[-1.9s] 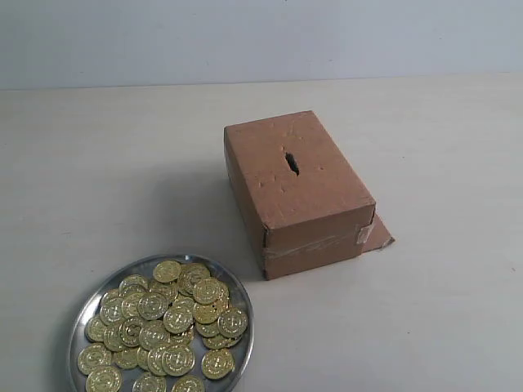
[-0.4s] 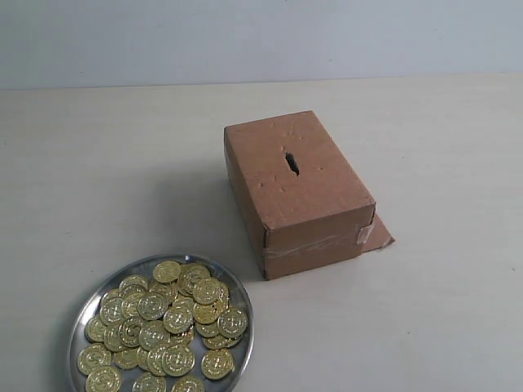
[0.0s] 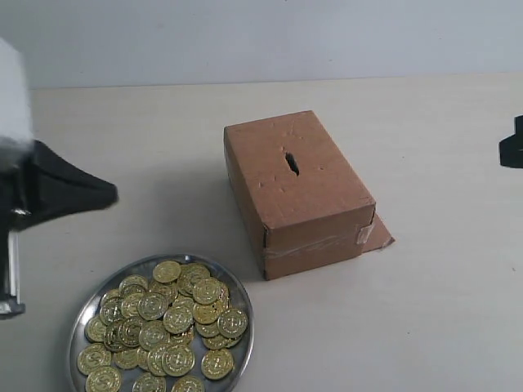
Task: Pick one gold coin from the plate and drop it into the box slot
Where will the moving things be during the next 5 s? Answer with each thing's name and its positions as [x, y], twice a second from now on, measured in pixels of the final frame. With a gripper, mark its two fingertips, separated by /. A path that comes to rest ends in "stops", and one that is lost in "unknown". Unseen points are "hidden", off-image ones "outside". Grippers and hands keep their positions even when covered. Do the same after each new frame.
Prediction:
robot's left gripper: [105, 190]/[105, 191] [172, 269]/[171, 270] [171, 316]/[170, 316] [168, 331]/[166, 332] [198, 339]/[149, 358] [198, 344]/[150, 361] [205, 342]/[158, 358] [202, 347]/[155, 364] [202, 350]/[155, 367] [195, 354]/[163, 365] [202, 352]/[156, 369]
robot's right gripper: [505, 155]/[505, 155] [460, 163]/[460, 163] [456, 163]/[456, 163] stops

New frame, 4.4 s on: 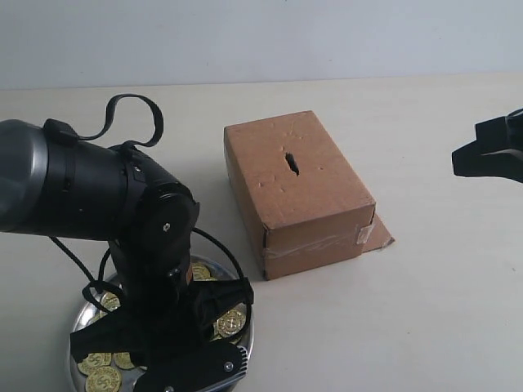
robot's left gripper: [195, 354]/[163, 365] [205, 351]/[153, 370] [195, 356]/[159, 369] [203, 352]/[150, 372] [203, 352]/[153, 371] [201, 356]/[152, 375] [195, 360]/[155, 375] [196, 359]/[157, 373] [204, 339]/[166, 357] [187, 237]/[161, 272] [145, 184]/[131, 230]
robot's right gripper: [455, 165]/[455, 165] [455, 165]/[455, 165] [455, 165]/[455, 165] [455, 165]/[455, 165] [455, 165]/[455, 165] [455, 165]/[455, 165] [455, 165]/[455, 165] [455, 165]/[455, 165] [453, 164]/[453, 164] [369, 191]/[369, 191] [252, 206]/[252, 206]

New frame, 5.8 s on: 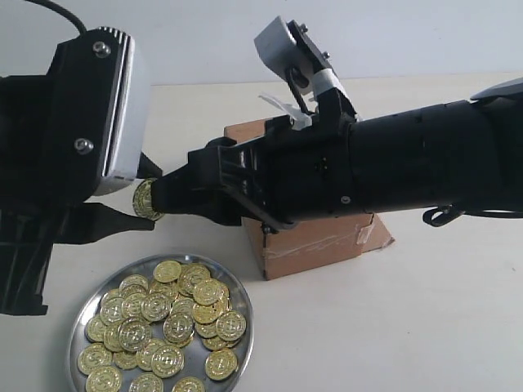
gold coin: [152, 199] [167, 196] [191, 185] [221, 168] hidden hidden hidden hidden hidden hidden hidden
robot's left gripper: [154, 171]/[145, 223] [168, 174]/[159, 227] [174, 162]/[166, 215] [134, 104]/[128, 199] [30, 104]/[46, 163] [22, 150]/[34, 205] [11, 143]/[24, 199] [11, 143]/[24, 199] [11, 143]/[24, 199] outside outside
robot's right gripper: [147, 195]/[189, 201] [148, 195]/[191, 200] [162, 194]/[164, 195] [209, 168]/[211, 168] [311, 146]/[312, 146] [289, 150]/[290, 150] [286, 153]/[287, 153] [290, 162]/[291, 162] [282, 162]/[303, 159] [340, 39]/[342, 39] outside

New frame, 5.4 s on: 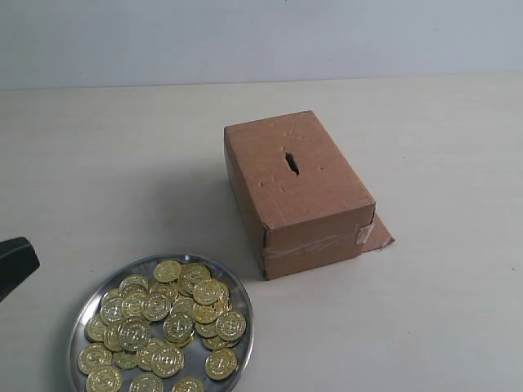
robot's left gripper: [31, 247]/[32, 248] [38, 269]/[38, 270] [39, 272]/[39, 272] [22, 256]/[23, 257] outside outside outside outside outside outside outside

